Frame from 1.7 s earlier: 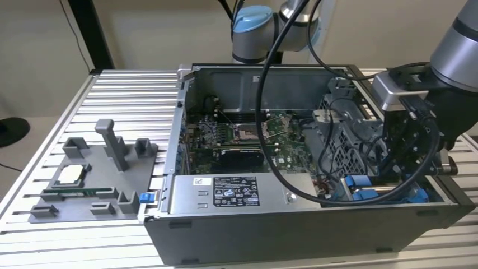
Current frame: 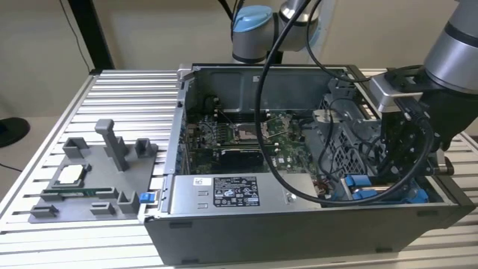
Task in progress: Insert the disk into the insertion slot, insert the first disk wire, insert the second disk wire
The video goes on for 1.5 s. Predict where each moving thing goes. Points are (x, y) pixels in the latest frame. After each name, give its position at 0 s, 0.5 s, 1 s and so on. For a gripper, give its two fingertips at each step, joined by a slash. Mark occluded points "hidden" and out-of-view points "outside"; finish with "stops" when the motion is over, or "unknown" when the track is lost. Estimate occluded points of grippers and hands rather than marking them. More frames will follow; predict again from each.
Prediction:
gripper: (384, 175)/(384, 175) (375, 151)/(401, 195) (380, 144)/(408, 188) (387, 134)/(416, 179)

